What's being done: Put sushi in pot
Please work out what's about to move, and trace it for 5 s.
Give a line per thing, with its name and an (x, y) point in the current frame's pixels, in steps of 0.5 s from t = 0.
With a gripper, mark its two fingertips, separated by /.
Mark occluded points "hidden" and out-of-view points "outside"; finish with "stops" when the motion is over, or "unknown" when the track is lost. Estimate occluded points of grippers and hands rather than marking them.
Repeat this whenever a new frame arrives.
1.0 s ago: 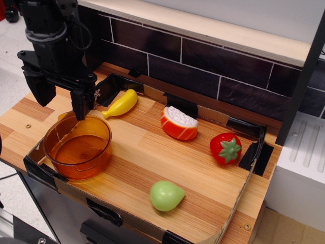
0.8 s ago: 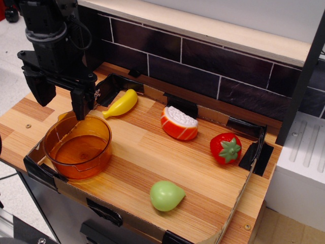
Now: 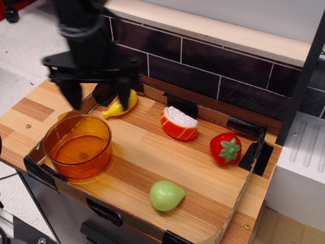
orange and white toy sushi: (179, 124) (179, 124) (179, 124) (179, 124) (179, 124) (179, 124) (168, 119) (137, 110) (85, 119) (82, 134) (81, 146)
black robot gripper: (76, 108)/(125, 108) (119, 125)/(165, 112) (155, 134)/(193, 113) (164, 129)/(190, 105) (171, 135)/(193, 110) (175, 139)/(195, 116) (164, 134)/(182, 115) (128, 125)/(152, 107) (73, 135)/(102, 115) (70, 149)/(98, 132) (69, 161)/(97, 145)

